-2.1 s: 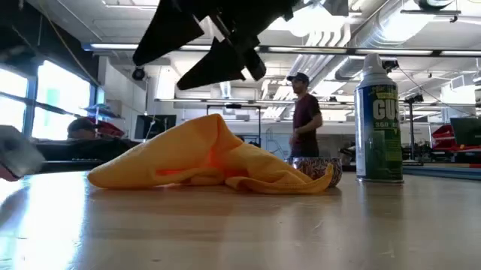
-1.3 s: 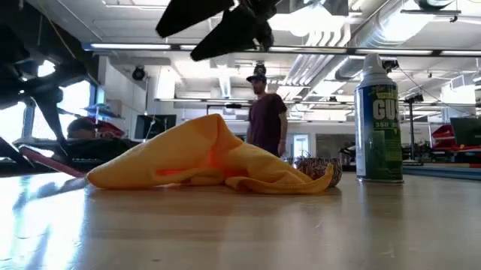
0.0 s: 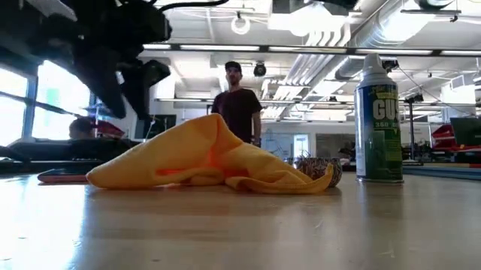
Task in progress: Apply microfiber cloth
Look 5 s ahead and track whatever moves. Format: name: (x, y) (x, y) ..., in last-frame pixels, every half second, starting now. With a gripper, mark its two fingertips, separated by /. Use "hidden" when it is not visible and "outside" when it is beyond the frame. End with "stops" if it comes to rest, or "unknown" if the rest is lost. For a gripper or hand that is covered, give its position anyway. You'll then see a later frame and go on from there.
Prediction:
green spray can: (378, 122) (378, 122) (378, 122) (378, 122) (371, 123) (363, 124) (367, 125) (360, 127) (353, 129) stops
left gripper: (122, 118)/(145, 120) (136, 80)/(154, 88) (150, 43)/(162, 55) (164, 5)/(171, 23) (149, 14)/(155, 31) (146, 36)/(152, 53) (146, 41)/(152, 57) (146, 41)/(151, 57) (146, 41)/(151, 56) (139, 44)/(145, 59) (131, 49)/(137, 63)
right gripper: outside outside outside (413, 43)/(396, 81) (365, 90)/(365, 106) (354, 88)/(358, 107) (373, 98)/(373, 123) (366, 104)/(365, 125) (358, 109)/(356, 126) (360, 106)/(358, 122) (364, 101)/(361, 117)

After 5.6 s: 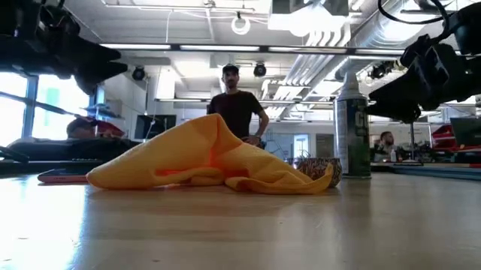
left gripper: (121, 55)/(128, 68) (108, 52)/(122, 64) (102, 48)/(118, 59) (102, 48)/(118, 59) (102, 48)/(118, 59) (100, 46)/(116, 57) (101, 47)/(116, 57) (103, 50)/(119, 59) stops
right gripper: (368, 96)/(365, 112) (369, 99)/(365, 113) (369, 99)/(365, 113) (369, 90)/(363, 104) (371, 72)/(362, 87) (381, 43)/(368, 64) (386, 43)/(369, 65) stops

